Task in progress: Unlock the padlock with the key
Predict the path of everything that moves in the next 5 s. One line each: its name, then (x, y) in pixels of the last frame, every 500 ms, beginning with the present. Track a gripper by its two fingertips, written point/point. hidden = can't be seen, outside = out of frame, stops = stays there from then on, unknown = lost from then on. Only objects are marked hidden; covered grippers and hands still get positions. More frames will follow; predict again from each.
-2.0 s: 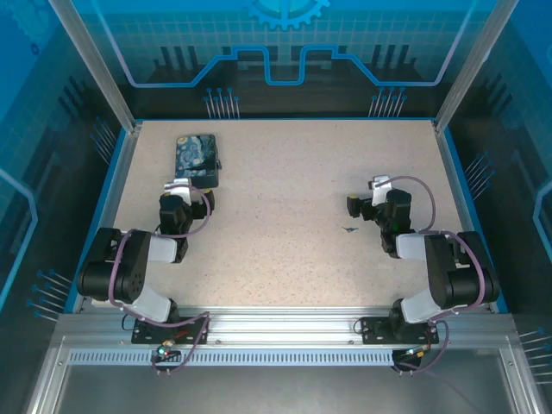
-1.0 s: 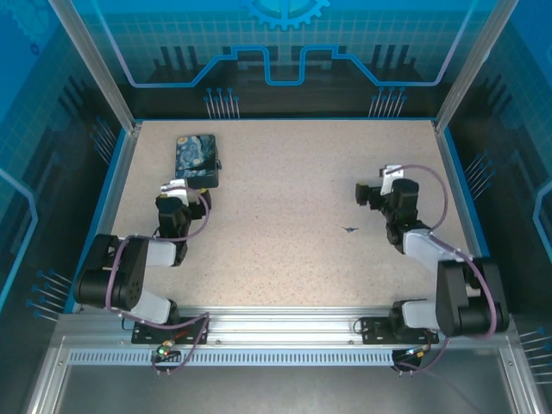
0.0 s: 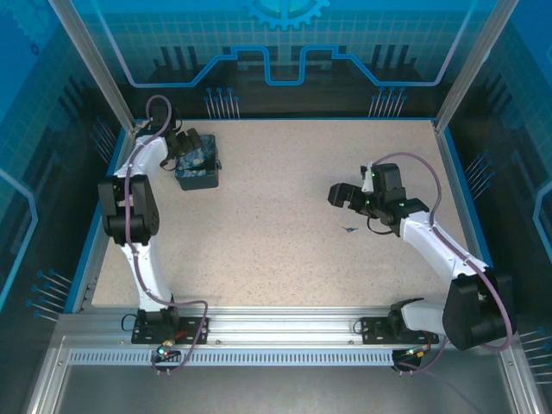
Starry Night tin box: (197, 161) (219, 165) (258, 176) (297, 191) (294, 195) (288, 200) (285, 202) (289, 204) (296, 205) (299, 206) (300, 206)
small blue padlock: (219, 165) (241, 171) (276, 188) (310, 209) (304, 214) (292, 222) (288, 224) (287, 226) (292, 227) (297, 228) (298, 229)
robot's left gripper: (170, 157)/(194, 144) (183, 147)/(205, 134) (257, 159)/(279, 151) (244, 157)/(267, 147) (233, 195)/(254, 181) (237, 194)/(257, 179) (245, 200)/(265, 186) (264, 194)/(285, 181) (263, 205)/(284, 191) (268, 211)/(289, 198) (252, 203)/(274, 189)
robot's right gripper: (333, 194)/(358, 201) (335, 202)/(360, 208) (332, 206)/(358, 213) (323, 174)/(347, 184) (307, 168)/(325, 180) (295, 198)/(313, 209) (309, 199)/(332, 206) (335, 216)/(361, 224) (335, 223)/(358, 230) (333, 214)/(357, 222) (344, 213)/(359, 216)

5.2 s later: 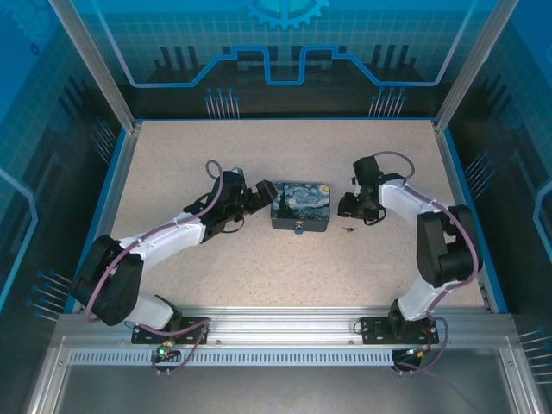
small key: (350, 229) (350, 229) (350, 230) (349, 232) (349, 233) hidden hidden hidden hidden (311, 209) (309, 191)
robot's left gripper: (250, 205)/(272, 191) (249, 208)/(271, 194) (250, 205)/(272, 192) (251, 205)/(272, 192) (251, 204)/(273, 191) (252, 205)/(273, 192) (252, 205)/(273, 192) (256, 205)/(276, 191) (264, 199)/(281, 183) (280, 204)/(289, 185) (293, 204)/(297, 184)
robot's right gripper: (343, 214)/(357, 216) (338, 220)/(352, 223) (338, 230)/(352, 233) (339, 234)/(354, 235) (342, 233)/(354, 234) (342, 233)/(349, 233) (344, 232)/(344, 232) (340, 224)/(340, 224) (314, 224)/(314, 224) (316, 208)/(316, 208) (316, 190)/(316, 190)

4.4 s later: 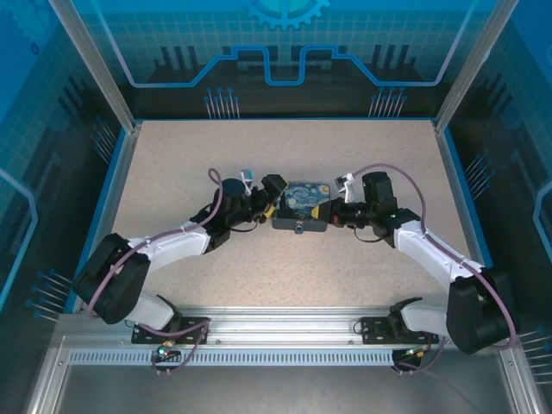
small key: (311, 212) (310, 194) (308, 183) (305, 182) (306, 183) (305, 179) (303, 174) (304, 173) (308, 176) stops
robot's left gripper: (276, 203)/(287, 184) (291, 204)/(295, 183) (298, 198)/(300, 183) (302, 189)/(302, 181) (303, 187)/(303, 183) (304, 184)/(304, 184) (296, 175)/(296, 175) (299, 170)/(299, 170) (304, 175)/(304, 175) stops
robot's right gripper: (314, 213)/(314, 213) (318, 194)/(318, 194) (309, 182)/(309, 182) (308, 180)/(308, 180) (308, 182)/(308, 182) (309, 177)/(315, 191) (330, 170)/(340, 183) (317, 166)/(322, 171) (313, 167)/(315, 171) (311, 169)/(314, 173) (311, 174)/(312, 175)

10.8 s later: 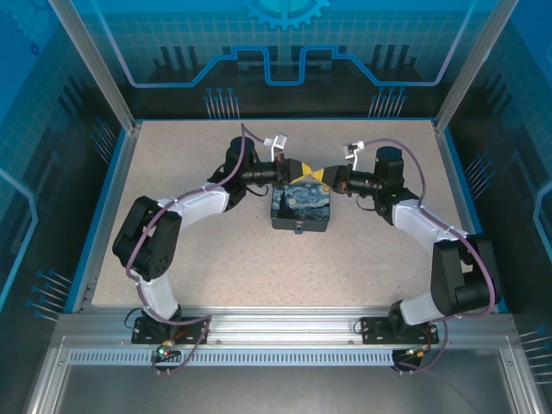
small key: (312, 173) (311, 175) (322, 191) (342, 196) (350, 199) (323, 180) (310, 164) (315, 159) (300, 170) (296, 174) (295, 175)
robot's left gripper: (310, 172)/(310, 172) (301, 173)/(306, 168) (269, 192)/(281, 184) (260, 213)/(279, 206) (254, 209)/(274, 202) (253, 208)/(273, 200) (260, 215)/(280, 207) (279, 237)/(302, 236) (287, 239)/(311, 245) (287, 234)/(313, 246) (294, 229)/(320, 241)
robot's right gripper: (315, 176)/(315, 176) (316, 179)/(316, 179) (327, 196)/(327, 197) (344, 199)/(344, 199) (352, 201)/(352, 201) (326, 183)/(326, 183) (308, 168)/(308, 168) (317, 161)/(317, 161) (302, 172)/(303, 172) (298, 176)/(298, 176) (297, 176)/(297, 176)

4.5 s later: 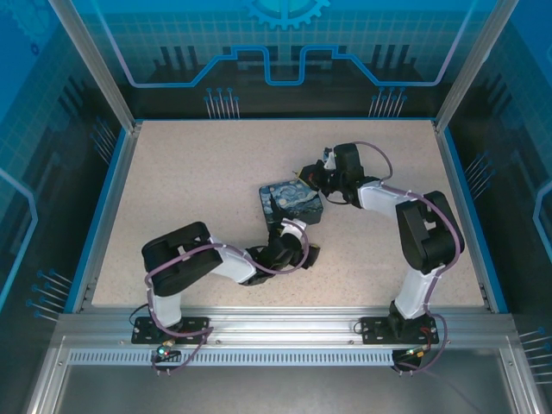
Starry Night tin box: (291, 204) (291, 201) (292, 196) (292, 193) (291, 190) (292, 185) (293, 180) stops
small blue padlock: hidden hidden hidden (296, 216) hidden hidden hidden hidden hidden hidden (292, 199)
robot's left gripper: (287, 234)/(313, 246) (294, 229)/(320, 241) (294, 221)/(318, 226) (293, 218)/(315, 219) (285, 214)/(310, 217) (288, 210)/(314, 214) (293, 203)/(313, 200) (295, 202)/(306, 199) stops

